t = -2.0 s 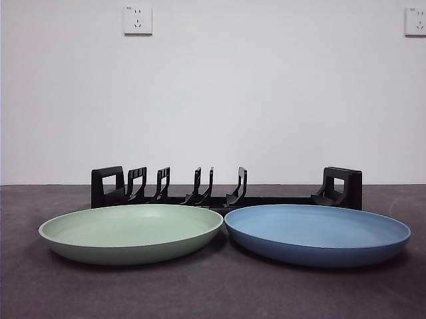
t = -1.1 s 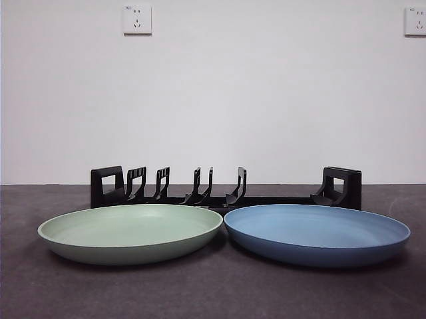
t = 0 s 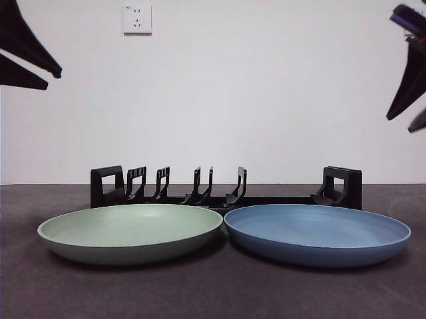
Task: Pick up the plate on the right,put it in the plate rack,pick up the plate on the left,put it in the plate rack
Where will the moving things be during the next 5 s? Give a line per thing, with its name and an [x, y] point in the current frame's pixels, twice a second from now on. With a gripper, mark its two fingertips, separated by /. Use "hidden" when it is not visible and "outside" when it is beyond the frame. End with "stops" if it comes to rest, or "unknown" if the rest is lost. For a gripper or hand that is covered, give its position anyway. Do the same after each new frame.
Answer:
blue plate: [317, 235] [318, 235] [319, 236] [316, 181] [280, 107] [254, 90] [226, 92] [181, 60] [152, 85] [154, 123] [152, 143]
left gripper: [59, 76]/[47, 87] [111, 33]/[84, 51] [135, 37]/[110, 49] [186, 34]/[173, 37] [222, 89]/[220, 69] [228, 107]/[228, 89] [231, 97]/[228, 83] [200, 27]/[192, 25] [160, 42]/[152, 41] [164, 82]/[153, 83] [165, 104]/[148, 109]
right gripper: [388, 119]/[409, 131] [376, 175]/[424, 197] [384, 220]/[405, 228] [388, 178]/[398, 181] [355, 110]/[364, 117] [329, 78]/[345, 92] [293, 20]/[327, 54] outside outside outside outside

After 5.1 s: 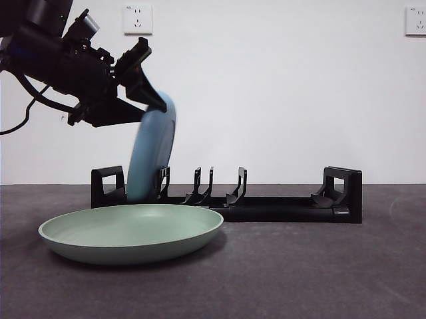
green plate: [131, 234] [131, 234] [131, 234] [131, 234] [149, 207] [198, 137] [240, 89] [240, 85] [232, 56] [232, 48] [232, 85]
left gripper: [166, 110]/[146, 117] outside outside outside outside [180, 67]/[178, 51] [213, 119]/[216, 95] [227, 102]/[226, 86] outside outside [242, 49]/[233, 49]
right gripper: outside outside [236, 121]/[275, 150] [214, 205]/[233, 215] [228, 202]/[235, 204] [275, 128]/[284, 130] [315, 78]/[326, 80] [314, 33]/[341, 48] outside outside outside

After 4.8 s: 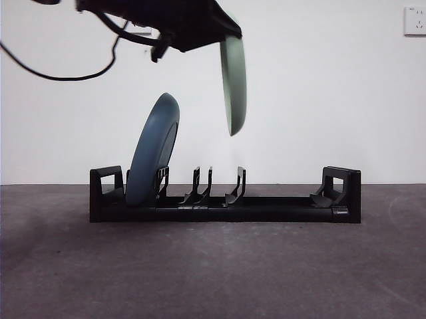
green plate: [234, 73] [231, 100] [227, 138] [238, 153] stops
left gripper: [241, 36]/[232, 37] [242, 65]/[234, 64] [241, 106]/[232, 105] [255, 103]/[240, 108] [268, 91]/[248, 102] outside outside outside outside outside outside

